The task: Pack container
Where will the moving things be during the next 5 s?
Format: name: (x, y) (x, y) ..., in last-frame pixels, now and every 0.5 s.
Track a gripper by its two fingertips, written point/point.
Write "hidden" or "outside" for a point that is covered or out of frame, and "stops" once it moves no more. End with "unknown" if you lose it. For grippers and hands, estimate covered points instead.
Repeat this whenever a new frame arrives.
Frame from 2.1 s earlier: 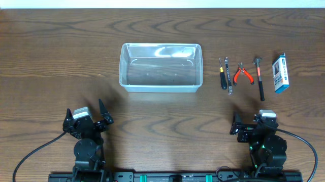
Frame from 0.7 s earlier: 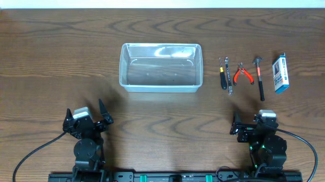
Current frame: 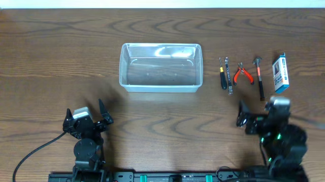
clear plastic container: (161, 67) (161, 67) (161, 67) (162, 67) (169, 68) (176, 69) (178, 69) stops
blue and white box: (281, 74) (281, 74) hidden (281, 74) (281, 74) (281, 74) (281, 74) (281, 74) (281, 74) (281, 75) (266, 55)
robot's right gripper: (241, 101)/(268, 103) (233, 43)/(260, 45) (202, 44)/(222, 43) (193, 61)/(205, 62) (201, 72)/(209, 72) (216, 73)/(227, 74) (214, 57)/(233, 58) (273, 54)/(298, 59) (274, 69)/(291, 74) (273, 77)/(278, 79) (274, 57)/(277, 58)

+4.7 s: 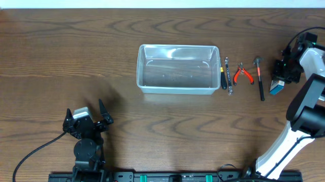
blue and white box: (280, 75) (256, 42) (203, 60) (205, 68) (207, 71) stops
small hammer with black grip: (259, 78) (259, 78) (259, 78) (259, 78) hidden (259, 78) (259, 78) (259, 78) (259, 78) (258, 82) (243, 47)
robot's right gripper: (273, 78)/(277, 80) (247, 42)/(251, 43) (198, 60)/(202, 60) (205, 70)/(209, 70) (198, 69)/(217, 70) (247, 37)/(277, 43) (259, 59)/(280, 64) (253, 66)/(267, 68) (254, 69)/(261, 70) (256, 74)/(258, 74) (234, 33)/(236, 32)

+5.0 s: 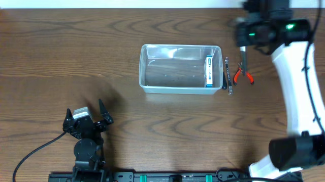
small hammer with black grip: (243, 47) hidden hidden hidden (176, 66) stops
red-handled pliers: (243, 74) hidden hidden hidden (243, 74) (243, 74) (243, 74) (243, 75) (247, 61) (220, 44) (170, 55)
robot's right gripper: (234, 33)/(236, 32) (171, 58)/(172, 56) (164, 62)/(163, 55) (177, 49)/(192, 35) (243, 50)/(259, 50) (244, 76)/(256, 76) (244, 75)/(252, 75) (244, 77)/(250, 77) (251, 77)/(253, 77) (224, 29)/(226, 28) (172, 54)/(172, 53)

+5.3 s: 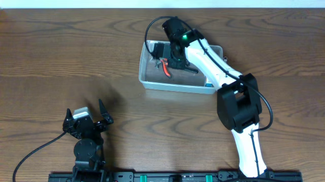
red-handled pliers: (167, 65) (161, 76) (159, 79) stops
silver wrench: (225, 75) (225, 75) (225, 75) (225, 75) (225, 75) (225, 75) (226, 75) (228, 75) (230, 76) (232, 68) (216, 54)
robot's right gripper: (172, 61)/(172, 60) (163, 77)/(162, 67) (200, 47)/(215, 37) (240, 51)/(254, 52) (230, 72)/(242, 73) (222, 75)/(233, 76) (225, 76)/(235, 78) (226, 76)/(234, 77) (229, 77)/(232, 78) (230, 80)/(231, 80) (214, 40)/(215, 40)

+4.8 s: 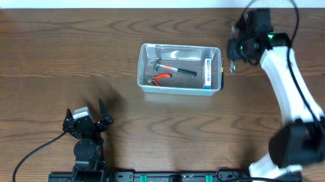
silver wrench: (233, 49) (181, 65) (180, 75) (180, 80) stops
black and yellow screwdriver: (222, 74) (222, 74) (222, 74) (222, 74) (222, 74) (222, 74) (223, 75) (225, 76) (232, 76) (194, 63) (180, 60)
robot's right gripper: (231, 49)/(232, 49) (184, 66)/(184, 65) (182, 84)/(182, 82) (179, 47)/(189, 34) (242, 52)/(255, 56) (224, 78)/(236, 81) (220, 79)/(228, 82) (222, 80)/(226, 81) (228, 81)/(232, 82) (201, 44)/(205, 43) (183, 68)/(183, 64)

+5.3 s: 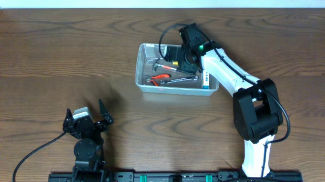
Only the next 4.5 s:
blue and white box: (206, 73) (206, 65) hidden (206, 65) stops
black and yellow screwdriver: (180, 64) (180, 55) stops
robot's right gripper: (183, 66)/(185, 53) (170, 52)/(187, 32) (159, 64)/(185, 45) (201, 51)/(236, 35) (253, 97)/(289, 92) (230, 120)/(257, 115) (226, 123)/(251, 118) stops

